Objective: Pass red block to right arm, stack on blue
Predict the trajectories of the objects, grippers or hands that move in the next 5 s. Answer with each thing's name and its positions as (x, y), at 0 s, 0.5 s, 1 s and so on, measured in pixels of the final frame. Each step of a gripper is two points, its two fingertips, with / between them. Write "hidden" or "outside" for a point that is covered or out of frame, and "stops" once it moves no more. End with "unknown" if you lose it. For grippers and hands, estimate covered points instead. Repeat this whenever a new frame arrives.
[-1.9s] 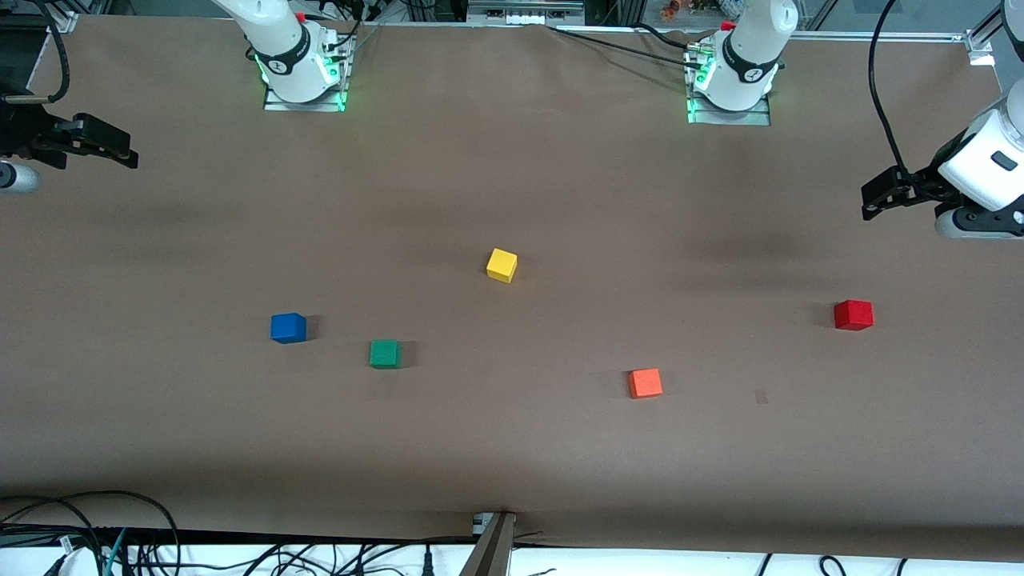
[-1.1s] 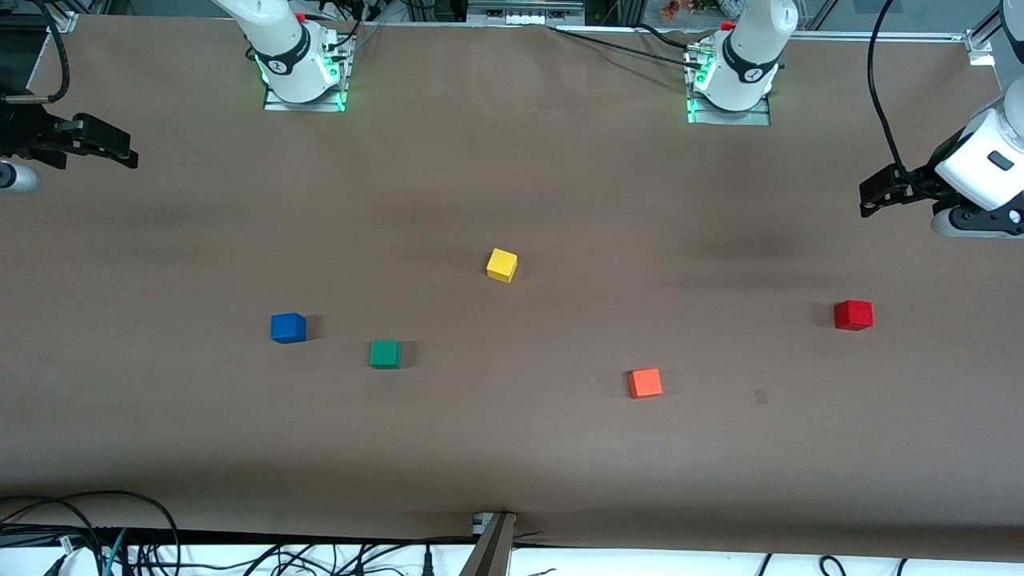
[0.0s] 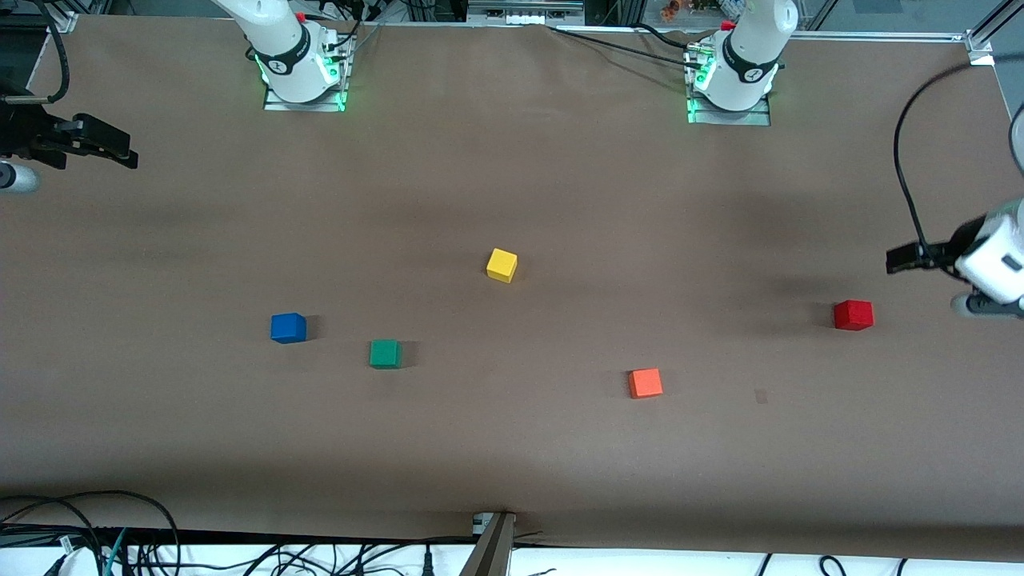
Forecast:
red block: (853, 315) (853, 315) (853, 315) (853, 315) (844, 317) (824, 322) (804, 327) (707, 320) (601, 312) (533, 298) (504, 286)
robot's left gripper: (889, 267)/(950, 268) (877, 317)/(926, 320) (842, 331)/(886, 335) (826, 312)/(867, 319) (836, 312)/(859, 317) (839, 323)/(863, 334) (796, 318)/(813, 336) (695, 303)/(700, 329) (588, 299)/(590, 331) (512, 289)/(516, 320) (483, 276)/(489, 307)
robot's right gripper: (68, 163)/(133, 163) (68, 164)/(133, 163) (83, 183)/(146, 182) (104, 199)/(165, 198) (118, 205)/(178, 202) (202, 222)/(252, 214) (299, 250)/(333, 241) (373, 262)/(390, 258) (449, 274)/(459, 275) (475, 269)/(485, 271) (484, 270)/(496, 270)

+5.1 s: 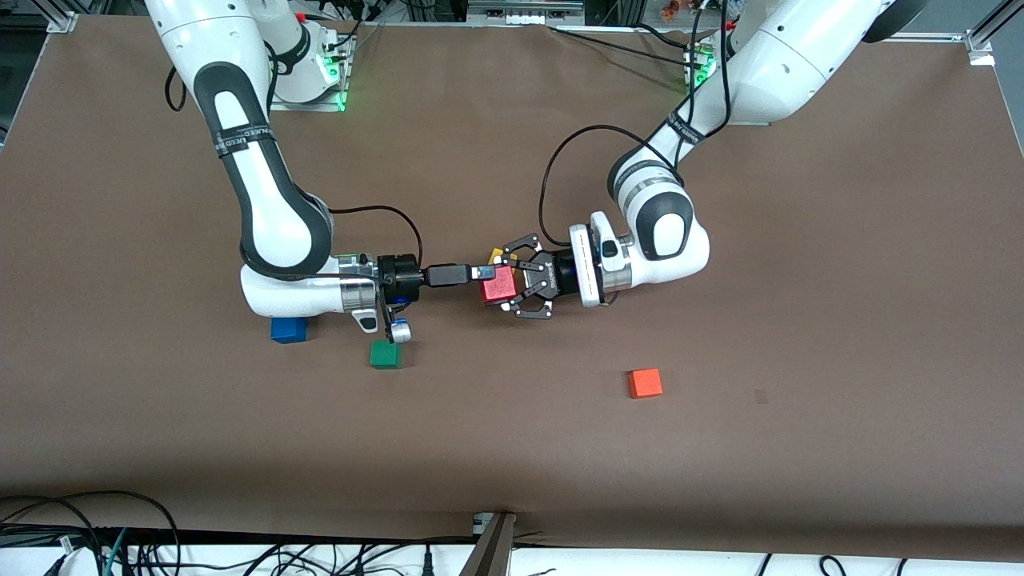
red block: (498, 283) (492, 280) (488, 279) (462, 292) (386, 314) (312, 327) (299, 326) (285, 324) (275, 323) stops
robot's left gripper: (479, 273)/(485, 304) (471, 267)/(476, 298) (478, 259)/(488, 310) (519, 260)/(529, 314) (600, 257)/(608, 307) (690, 239)/(718, 284) (788, 216)/(843, 238) (864, 199)/(926, 202) (855, 197)/(918, 200) (854, 197)/(917, 200) (844, 190)/(907, 194)
robot's right gripper: (484, 272)/(495, 271) (490, 277)/(498, 275) (491, 277)/(498, 275) (466, 293)/(474, 289) (375, 319)/(393, 313) (276, 334)/(304, 327) (258, 336)/(286, 332) (258, 329)/(285, 326) (262, 325)/(289, 322) stops

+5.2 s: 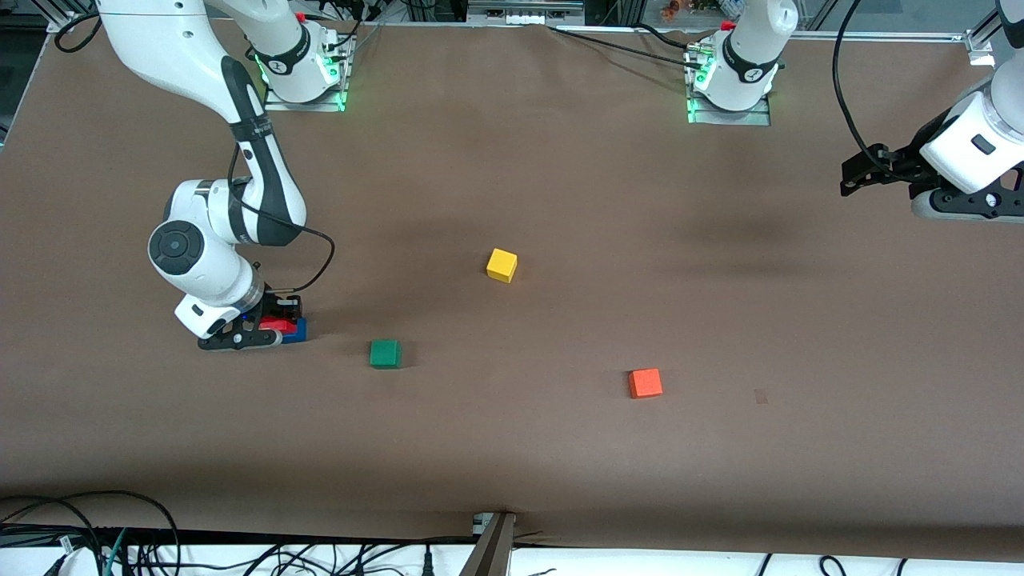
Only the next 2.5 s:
robot's right gripper: (264, 323)/(291, 321) (258, 325)/(292, 322) (215, 309)/(266, 305) (161, 271)/(217, 269) (113, 209)/(177, 203) (56, 167)/(124, 163)

